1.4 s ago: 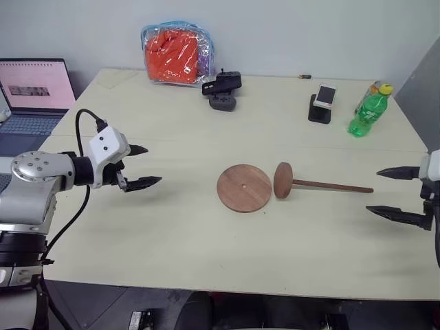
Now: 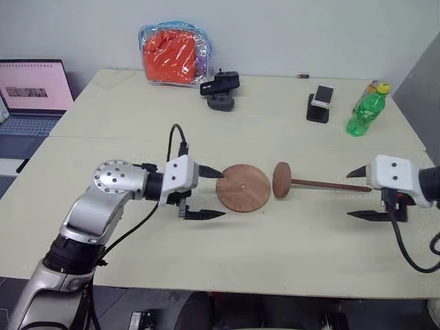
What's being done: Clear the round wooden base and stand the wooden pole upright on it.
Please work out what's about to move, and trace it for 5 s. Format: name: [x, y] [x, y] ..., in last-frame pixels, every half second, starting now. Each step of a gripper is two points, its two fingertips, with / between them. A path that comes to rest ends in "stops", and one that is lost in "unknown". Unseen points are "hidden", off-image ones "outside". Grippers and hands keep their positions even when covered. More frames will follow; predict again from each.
wooden pole with round disc top: [311, 183] [311, 183] [311, 183] [311, 183] [308, 166] [286, 102] [263, 81] [254, 99] [244, 117] [239, 126] [240, 127]
left gripper: [225, 176]/[225, 213] [247, 180]/[246, 218] [250, 185]/[250, 223] [249, 187]/[248, 223] [241, 184]/[241, 220] [207, 168]/[212, 202] [193, 172]/[200, 205] [191, 174]/[197, 208] [188, 176]/[195, 210] stops
right gripper: [346, 177]/[346, 213] [326, 168]/[322, 197] [307, 167]/[306, 194] [302, 174]/[304, 190] [303, 168]/[304, 175] [282, 118]/[279, 126] [244, 102]/[239, 109] [238, 116]/[233, 122] [232, 130]/[228, 136] [229, 137]/[225, 143] [230, 138]/[227, 144]

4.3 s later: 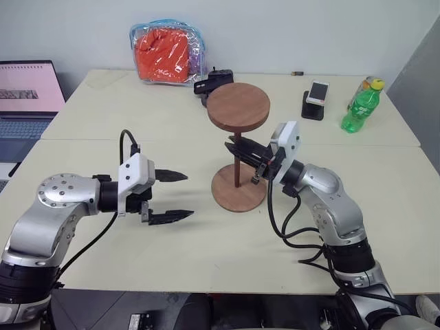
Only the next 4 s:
right gripper: [228, 137]/[224, 143] [230, 138]/[226, 144] [231, 139]/[228, 145] [232, 140]/[228, 146] [233, 142]/[230, 147] [232, 143]/[229, 149] [237, 152]/[230, 161] [247, 165]/[235, 183] [252, 166]/[237, 190]

